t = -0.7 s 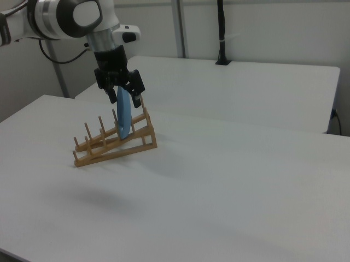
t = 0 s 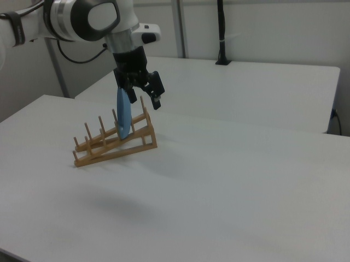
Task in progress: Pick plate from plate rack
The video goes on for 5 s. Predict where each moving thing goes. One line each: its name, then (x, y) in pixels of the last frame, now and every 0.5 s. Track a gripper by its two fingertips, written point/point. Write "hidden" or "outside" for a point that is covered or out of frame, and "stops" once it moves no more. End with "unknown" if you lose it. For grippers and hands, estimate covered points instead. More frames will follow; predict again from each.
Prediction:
blue plate: (124, 111) (124, 111) (124, 111) (124, 111) (124, 111) (124, 111) (124, 111) (124, 111) (120, 102) (119, 90) (120, 79)
wooden plate rack: (116, 139) (116, 139) (116, 139) (116, 139) (116, 139) (116, 139) (116, 139) (116, 139) (112, 135) stops
gripper: (158, 108)/(136, 102) (153, 109)/(131, 104) (153, 111)/(132, 106) (149, 107)/(128, 103) (149, 94)/(127, 91) (136, 81)/(115, 82) (134, 85)/(115, 89) (134, 89)/(122, 93) (127, 86)/(125, 86) (125, 77)/(123, 78) (126, 64)/(124, 65)

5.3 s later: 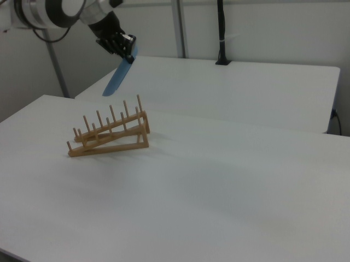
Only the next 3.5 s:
blue plate: (120, 71) (125, 112) (140, 149) (153, 169) (158, 178) (162, 184) stops
gripper: (133, 62)/(131, 62) (145, 99)/(143, 99) (163, 143)/(161, 142) (181, 168)/(179, 168) (189, 182)/(186, 181) (196, 193)/(182, 190) (197, 165)/(171, 160) (149, 129)/(123, 125)

